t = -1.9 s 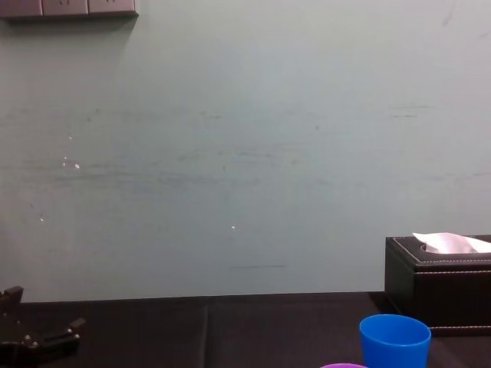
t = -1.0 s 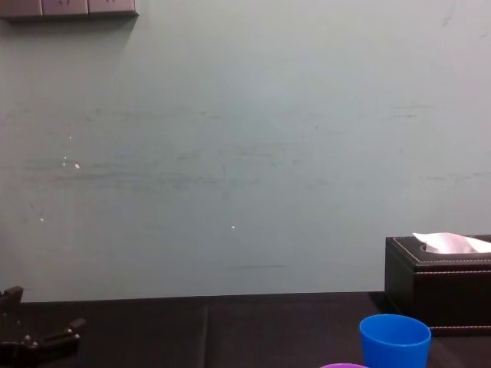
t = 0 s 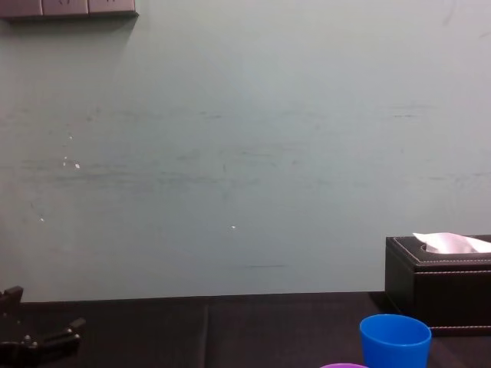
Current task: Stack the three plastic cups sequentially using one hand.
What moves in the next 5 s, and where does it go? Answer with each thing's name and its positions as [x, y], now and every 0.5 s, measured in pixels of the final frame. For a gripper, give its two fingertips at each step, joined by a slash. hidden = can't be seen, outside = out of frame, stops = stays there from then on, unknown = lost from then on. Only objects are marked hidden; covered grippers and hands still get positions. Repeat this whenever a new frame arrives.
yellow plastic cup: hidden hidden [470, 313] [451, 301] [421, 281] [407, 280] [403, 291] [399, 302] [396, 311] [394, 319] [394, 323]
right gripper: outside outside [436, 304]/[488, 280] [418, 291]/[468, 269] [387, 268]/[435, 250] [373, 267]/[420, 250] [370, 279]/[416, 261] [367, 292]/[412, 272] [364, 302]/[409, 281] [362, 311]/[407, 289] [363, 315]/[408, 293]

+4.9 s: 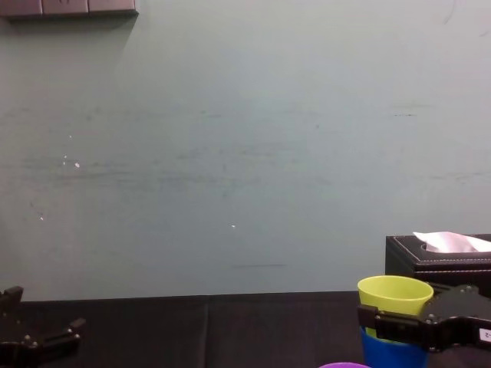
yellow plastic cup: [394, 323] [395, 323] [396, 335] [396, 345] stops
right gripper: [363, 315]/[407, 293] [362, 317]/[409, 291] [360, 303]/[406, 277] [361, 290]/[406, 262] [371, 284]/[418, 248] outside outside outside outside outside [318, 366]/[369, 366]

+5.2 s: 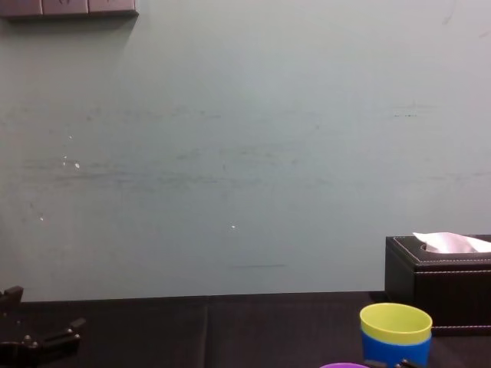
purple plastic cup: [345, 366] [345, 366] [345, 366] [347, 366] [352, 364] [357, 353] [355, 302] [376, 262] [393, 261] [396, 276] [397, 292]
right gripper: [318, 366]/[369, 366] [317, 366]/[366, 366] [315, 366]/[364, 366] [317, 366]/[363, 366] [323, 366]/[367, 366] [326, 356]/[374, 332] [324, 291]/[372, 265] [346, 247]/[391, 228] [364, 246]/[408, 227] [368, 262]/[410, 243] [368, 279]/[410, 259]

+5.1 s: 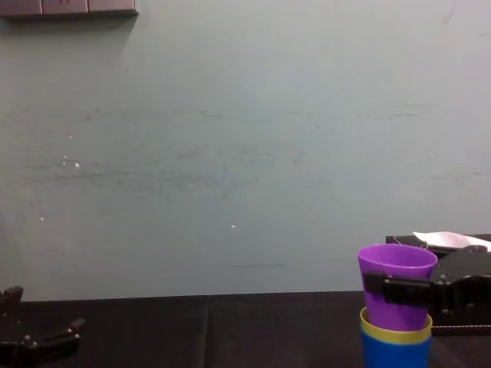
purple plastic cup: [397, 294] [398, 303] [399, 311] [399, 320] [397, 336] stops
right gripper: [368, 281]/[410, 261] [369, 293]/[411, 271] [370, 303]/[412, 280] [370, 312]/[412, 287] [369, 312]/[412, 278] [395, 283]/[442, 256] [446, 275]/[488, 253] [480, 317]/[489, 293] [483, 323]/[489, 299] stops

